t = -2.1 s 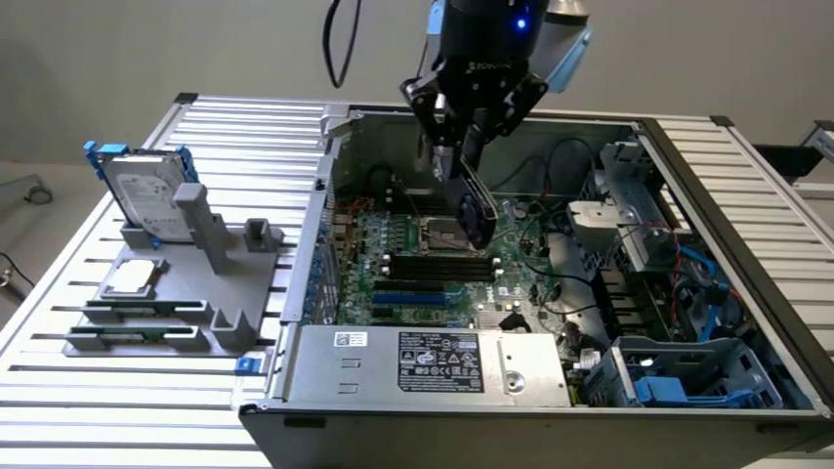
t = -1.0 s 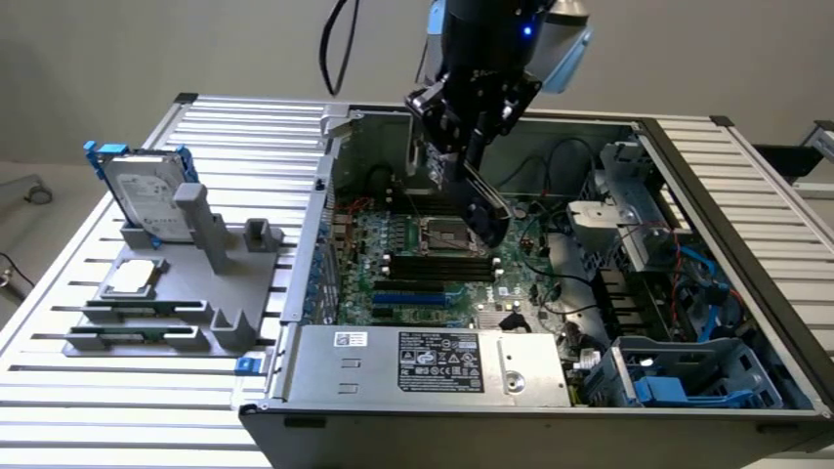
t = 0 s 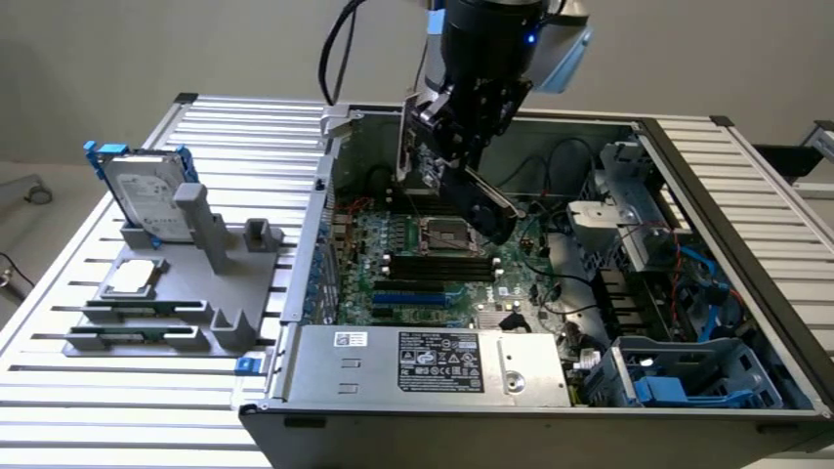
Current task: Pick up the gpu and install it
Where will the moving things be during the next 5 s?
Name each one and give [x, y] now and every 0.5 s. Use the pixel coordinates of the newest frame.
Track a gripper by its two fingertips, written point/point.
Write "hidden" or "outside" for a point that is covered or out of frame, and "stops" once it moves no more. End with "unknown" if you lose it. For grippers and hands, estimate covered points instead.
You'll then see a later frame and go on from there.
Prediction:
graphics card with black cooler: [457, 191] [456, 191] [454, 192] [453, 193] [452, 194] [452, 196] [451, 198] [451, 201] [452, 204] [455, 206] [454, 212]
gripper: [463, 172]/[452, 178] [462, 173]/[452, 180] [460, 175]/[452, 183] [459, 177]/[451, 186] [457, 180]/[451, 189] [456, 183]/[451, 192] [454, 186]/[451, 195] [453, 188]/[451, 198] [452, 191]/[451, 201] [455, 192]/[455, 202] [458, 195]/[458, 206]

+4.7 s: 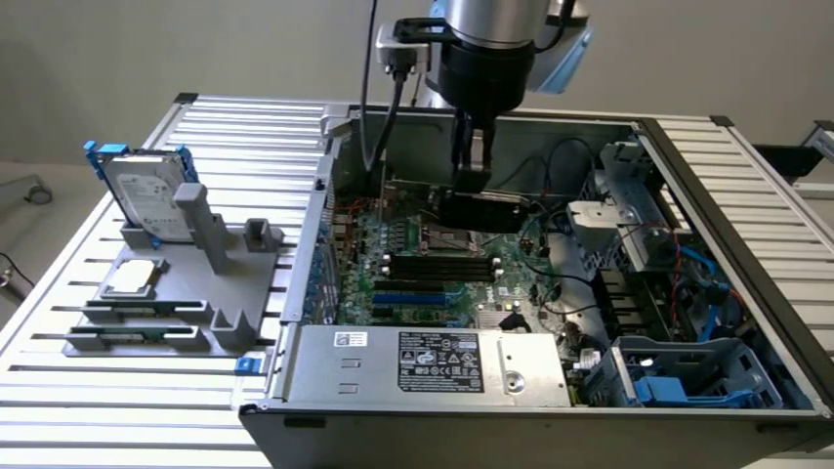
graphics card with black cooler: [456, 207] [453, 215] [450, 223] [446, 232] [443, 240] [436, 248] [429, 256] [424, 258] [421, 261] stops
gripper: [457, 193]/[458, 203] [457, 198]/[457, 208] [453, 206]/[454, 217] [450, 216]/[451, 228] [446, 225]/[447, 237] [440, 234]/[440, 246] [432, 241]/[433, 253] [428, 245]/[428, 258] [425, 248]/[425, 261] stops

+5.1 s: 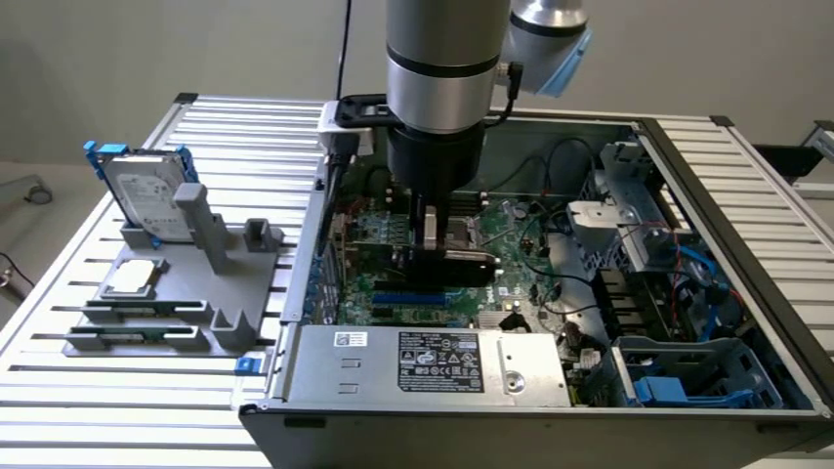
graphics card with black cooler: [420, 264] [419, 264] [419, 264] [418, 265] [416, 267] [414, 268] [413, 270] [410, 272] stops
gripper: [423, 251]/[423, 263] [423, 250]/[423, 263] [423, 250]/[423, 262] [422, 251]/[422, 263] [420, 253]/[420, 265] [419, 255]/[419, 267] [417, 257]/[417, 269] [415, 260]/[415, 272] stops

